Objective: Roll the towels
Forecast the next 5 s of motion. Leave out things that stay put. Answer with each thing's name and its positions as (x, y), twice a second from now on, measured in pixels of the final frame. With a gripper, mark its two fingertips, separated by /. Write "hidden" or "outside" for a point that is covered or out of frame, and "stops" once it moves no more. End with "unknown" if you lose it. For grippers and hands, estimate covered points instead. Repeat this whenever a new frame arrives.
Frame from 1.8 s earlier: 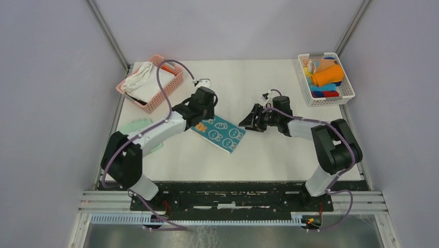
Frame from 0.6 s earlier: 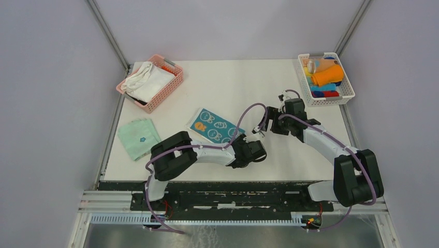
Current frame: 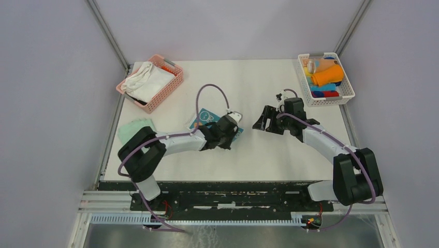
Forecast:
robot's left gripper: (230, 143)/(230, 143) (231, 140)/(231, 140) (229, 141)/(231, 141) (229, 144)/(239, 147) (230, 142)/(236, 145) (231, 144)/(231, 144) (227, 142)/(227, 142) (226, 142)/(226, 142) (227, 141)/(227, 141) (223, 141)/(225, 140) (228, 138)/(236, 141)
robot's right gripper: (253, 127)/(265, 129) (237, 127)/(247, 132) (238, 130)/(238, 130) (238, 130)/(238, 130) (238, 131)/(238, 131) (236, 129)/(238, 129) (234, 119)/(239, 123) (232, 128)/(235, 131) stops

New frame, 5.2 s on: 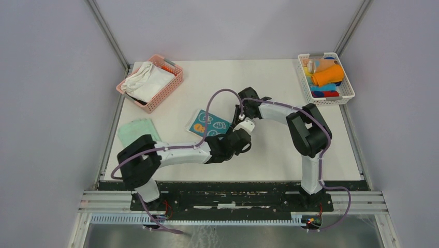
teal patterned towel: (210, 127) (209, 128) (209, 128) (209, 128) (209, 129) (209, 132) (209, 133) stops
robot's left gripper: (231, 138)/(239, 142) (225, 136)/(231, 141) (223, 134)/(229, 140) (222, 140)/(223, 141) (220, 140)/(221, 140) (220, 142)/(221, 141) (220, 142)/(221, 142) (223, 143)/(223, 143) (221, 144)/(226, 142) (224, 140)/(236, 142) (225, 144)/(233, 148)
robot's right gripper: (231, 130)/(232, 130) (231, 130)/(232, 131) (230, 131)/(231, 131) (229, 132)/(230, 132) (226, 120)/(232, 123) (222, 127)/(229, 132) (224, 129)/(229, 132) (223, 130)/(230, 133) (229, 133)/(229, 133) stops

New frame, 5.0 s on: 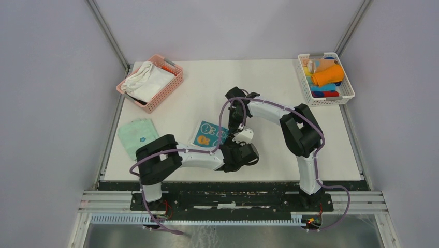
robot's left gripper: (225, 144)/(233, 148) (223, 147)/(224, 147) (220, 144)/(221, 144) (219, 144)/(219, 143) (216, 145)/(219, 140) (217, 139)/(228, 139) (223, 144)/(235, 148) (224, 146)/(229, 148) (216, 144)/(219, 143) (218, 145)/(220, 144) (215, 144)/(223, 141)
robot's right gripper: (231, 134)/(231, 134) (227, 132)/(227, 133) (221, 122)/(229, 126) (218, 129)/(223, 133) (220, 131)/(221, 132) (228, 132)/(229, 132) (230, 133)/(232, 133) (229, 132)/(231, 133) (221, 123)/(229, 126) (215, 128)/(222, 132) (219, 130)/(223, 131)

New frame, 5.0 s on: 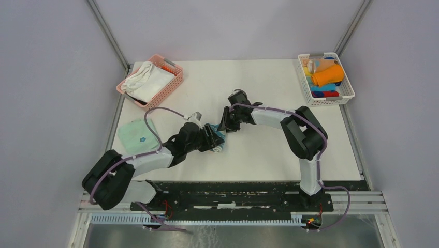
robot's left gripper: (215, 144)/(224, 141) (218, 141)/(232, 144) (222, 144)/(230, 147) (219, 144)/(224, 145) (220, 143)/(222, 142) (216, 146)/(223, 143) (220, 139)/(233, 140) (220, 144)/(225, 144) (214, 143)/(216, 141) stops
robot's right gripper: (219, 130)/(223, 131) (224, 132)/(226, 132) (224, 131)/(227, 132) (222, 129)/(230, 132) (217, 127)/(225, 132) (220, 131)/(224, 133) (224, 132)/(228, 133) (222, 132)/(230, 133) (218, 129)/(227, 133) (210, 135)/(216, 139) (207, 138)/(212, 140)

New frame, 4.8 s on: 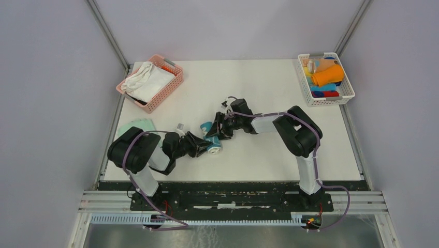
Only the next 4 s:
teal patterned towel: (211, 137) (214, 137) (247, 113) (313, 82) (332, 84) (329, 87) (328, 88) (331, 89) (333, 90)
robot's left gripper: (211, 146)/(212, 143) (209, 146)/(213, 140) (175, 118)/(188, 112) (154, 113)/(174, 108) (154, 117)/(174, 113) (154, 117)/(174, 113) (152, 117)/(172, 112) (150, 116)/(171, 112) (143, 118)/(164, 114)
robot's right gripper: (207, 137)/(213, 140) (208, 139)/(211, 140) (239, 116)/(241, 118) (320, 77)/(321, 81) (335, 80)/(335, 84) (330, 86)/(331, 89) (330, 82)/(333, 94) (339, 77)/(346, 94) (325, 88)/(339, 102)

